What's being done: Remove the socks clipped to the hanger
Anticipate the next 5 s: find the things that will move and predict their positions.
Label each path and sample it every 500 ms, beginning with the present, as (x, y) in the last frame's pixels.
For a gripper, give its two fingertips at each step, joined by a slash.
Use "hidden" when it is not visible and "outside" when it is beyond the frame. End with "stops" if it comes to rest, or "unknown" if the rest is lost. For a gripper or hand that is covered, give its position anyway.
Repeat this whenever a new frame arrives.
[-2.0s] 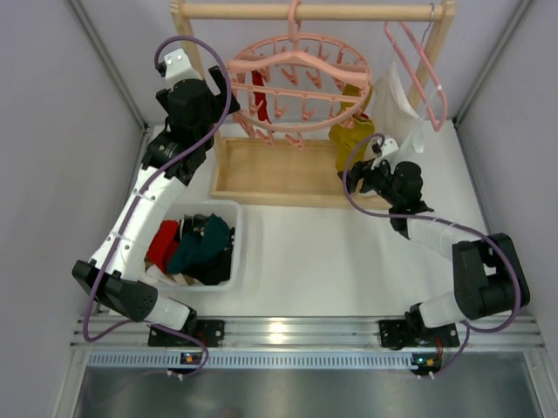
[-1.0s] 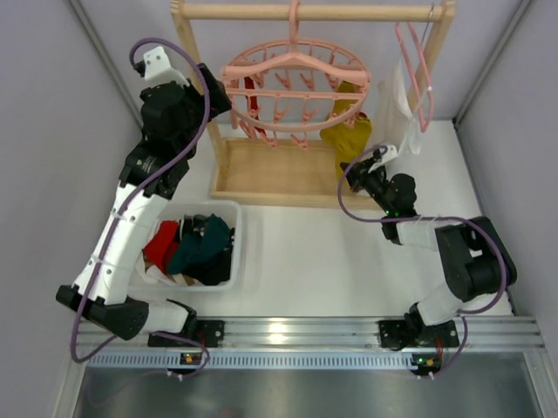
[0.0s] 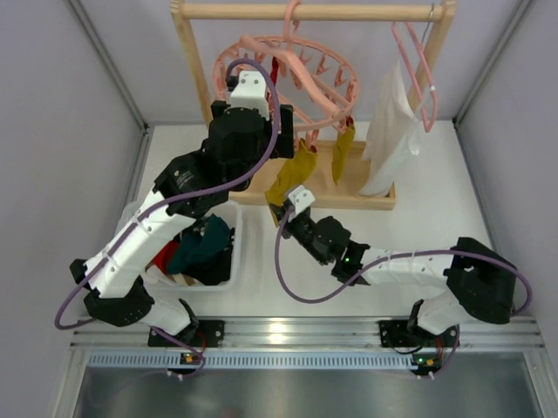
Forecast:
yellow sock: (289, 179) (269, 179) hidden (255, 175) (258, 175) hidden hidden hidden (270, 233) (200, 232) (157, 247)
yellow sock: (343, 152) (339, 164) (304, 180) (317, 173) (309, 173) (322, 168) (308, 172) (307, 175) (318, 168) (314, 176) (334, 158)
red sock: (275, 77) (333, 96) (336, 96) (332, 103) (330, 91) (332, 97) (337, 92) (340, 92) (336, 101) (325, 99) (325, 94)
pink round clip hanger: (286, 84) (293, 83) (291, 82) (292, 82) (290, 80) (294, 79) (295, 78) (295, 78) (295, 82) stops
robot's left gripper: (247, 126)/(288, 129) (247, 123)/(289, 129) (243, 131)/(283, 135) (229, 132)/(262, 131) (237, 134)/(266, 133) (237, 135)/(266, 133) (242, 135)/(261, 134) (245, 130)/(254, 130) (219, 135)/(258, 133) (147, 154)/(188, 141) (123, 170)/(164, 154)
robot's right gripper: (270, 203)/(271, 202) (244, 201)/(245, 200) (244, 203)/(245, 202) (242, 203)/(242, 203) (241, 204)/(242, 203) (236, 205)/(237, 205) (233, 207)/(233, 206) (234, 211)/(235, 211) (257, 229)/(257, 228) (192, 232)/(193, 231) (164, 252)/(169, 226)

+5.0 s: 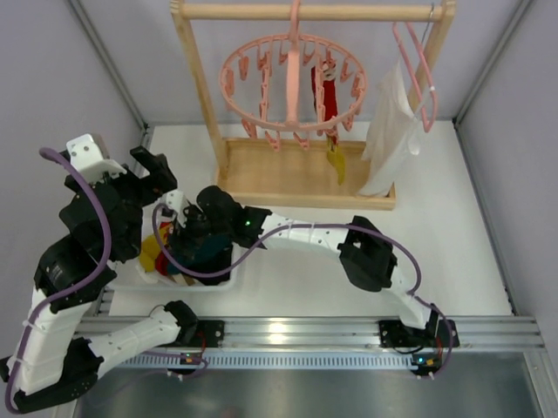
yellow sock: (336, 157) (328, 162) (336, 161) (341, 156) (342, 152) (342, 152) (343, 151) (320, 165) hidden hidden (237, 174)
red sock: (325, 94) (316, 92) (312, 95) (308, 95) (305, 94) (305, 93) (304, 92) (319, 99) (352, 112) (361, 130) (359, 134)
robot's left gripper: (123, 171)/(163, 155) (158, 172)/(197, 162) (192, 181)/(229, 177) (191, 185)/(228, 182) (195, 185)/(232, 183) (198, 185)/(235, 184) (201, 167)/(238, 166) (219, 118)/(259, 115) (243, 127)/(287, 130) (228, 132)/(268, 132) (209, 131)/(247, 126)
robot's right gripper: (167, 254)/(172, 227) (255, 227)/(272, 200) (336, 197)/(365, 186) (326, 186)/(350, 177) (322, 173)/(345, 164) (334, 165)/(337, 164) (333, 169)/(333, 169) (284, 190)/(284, 189) (241, 196)/(241, 195) (236, 197)/(237, 197) (234, 201)/(235, 200)

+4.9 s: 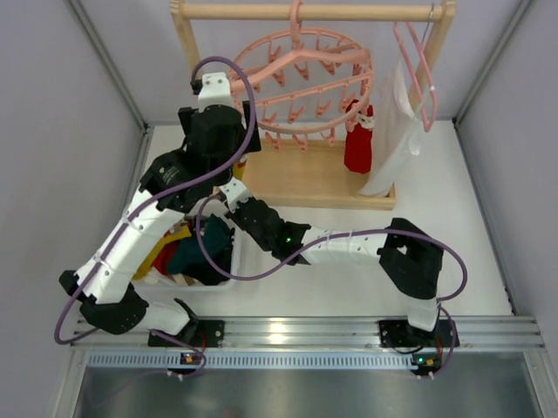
yellow sock: (236, 174) (239, 174) hidden hidden hidden (235, 183) (236, 185) hidden hidden (178, 231) (158, 231)
red sock: (359, 137) (356, 123) (356, 126) (355, 140) (354, 125) (359, 130) (357, 126) (352, 122) (348, 126) (352, 123) (353, 125)
robot's left gripper: (210, 132)/(249, 128) (231, 134)/(262, 133) (234, 133)/(263, 134) (236, 134)/(261, 136) (232, 129)/(254, 130) (238, 129)/(257, 130) (245, 129)/(256, 130) (245, 129)/(261, 130) (197, 142)/(236, 137) (134, 171)/(170, 157) (118, 187)/(154, 171)
robot's right gripper: (234, 201)/(235, 200) (234, 202)/(234, 201) (230, 202)/(231, 201) (229, 202)/(229, 201) (228, 204)/(229, 203) (225, 206)/(226, 206) (228, 209)/(229, 209) (243, 225)/(244, 224) (240, 231)/(240, 230) (174, 230)/(174, 228) (149, 243)/(153, 219)

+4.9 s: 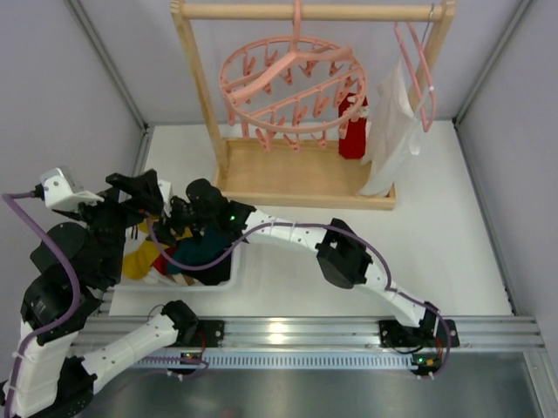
red sock: (353, 126) (350, 118) (348, 125) (343, 120) (351, 120) (352, 138) (341, 157) (341, 157) (333, 160) (336, 160) (329, 163)
pink round clip hanger: (293, 85) (296, 82) (292, 84) (292, 82) (294, 78) (296, 80) (307, 79) (306, 77) (301, 78) stops
robot's left gripper: (118, 185)/(153, 170) (130, 187)/(165, 174) (220, 171)/(254, 169) (276, 146)/(313, 145) (231, 122)/(266, 110) (209, 115)/(242, 100) (205, 111)/(236, 95) (205, 104)/(237, 89) (204, 100)/(236, 86) stops
robot's right gripper: (145, 240)/(150, 217) (195, 244)/(206, 211) (302, 205)/(329, 188) (322, 205)/(350, 193) (324, 204)/(353, 192) (334, 199)/(364, 189) (344, 182)/(375, 173) (336, 180)/(364, 168) (334, 174)/(360, 162) (319, 176)/(334, 166) (319, 167)/(322, 165)

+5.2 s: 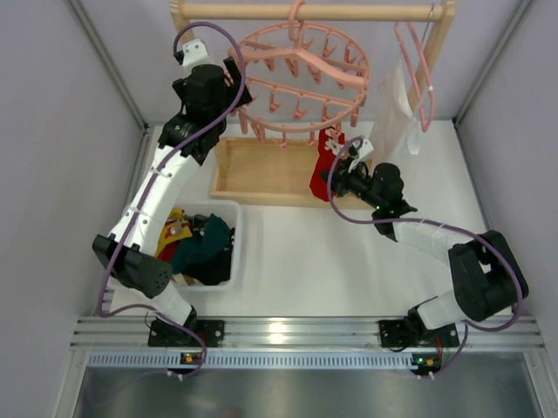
red sock: (326, 165) (305, 173) (280, 184) (269, 190) (268, 190) (267, 190) (265, 190) (264, 190) (263, 191) (265, 196) (272, 213)
robot's left gripper: (206, 99)/(239, 85) (173, 93)/(207, 75) (248, 109)/(290, 109) (258, 129)/(298, 134) (229, 130)/(268, 129) (249, 135)/(284, 136) (258, 137)/(287, 139) (256, 132)/(277, 133) (255, 133)/(276, 134) (261, 132)/(270, 132) (258, 131)/(275, 132)
robot's right gripper: (318, 172)/(319, 171) (293, 181)/(294, 181) (265, 189)/(266, 189) (262, 190)/(263, 189) (261, 191)/(262, 191) (260, 192)/(261, 191) (258, 193)/(258, 192) (257, 193)/(257, 193) (256, 194)/(257, 193) (258, 199)/(259, 198) (282, 217)/(282, 216)

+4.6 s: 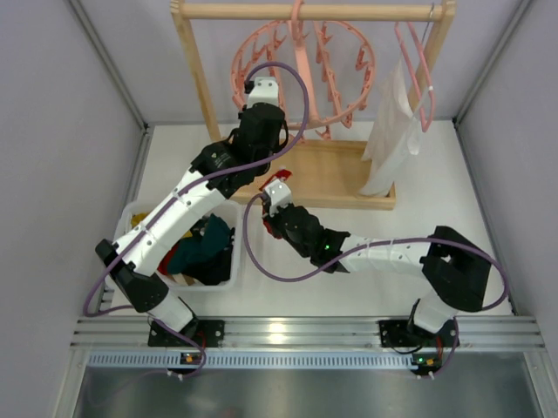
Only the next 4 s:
red sock: (275, 203) (271, 217) (257, 229) (214, 238) (200, 245) stops
pink round clip hanger: (303, 74) (301, 79) (298, 84) (301, 82) (295, 85) (305, 76) (299, 81) (295, 82) (293, 83)
robot's left gripper: (261, 132)/(270, 132) (252, 131)/(278, 131) (195, 131)/(236, 127) (151, 148)/(193, 137) (151, 156)/(193, 146) (172, 188)/(209, 181) (154, 210)/(190, 201) (156, 221)/(191, 212) (156, 222)/(191, 213)
robot's right gripper: (265, 209)/(266, 208) (282, 215)/(283, 214) (242, 229)/(242, 228) (189, 245)/(191, 234) (222, 242)/(236, 210) (331, 200)/(366, 188) (404, 201)/(446, 200) (413, 207)/(456, 209) (412, 210)/(454, 212)

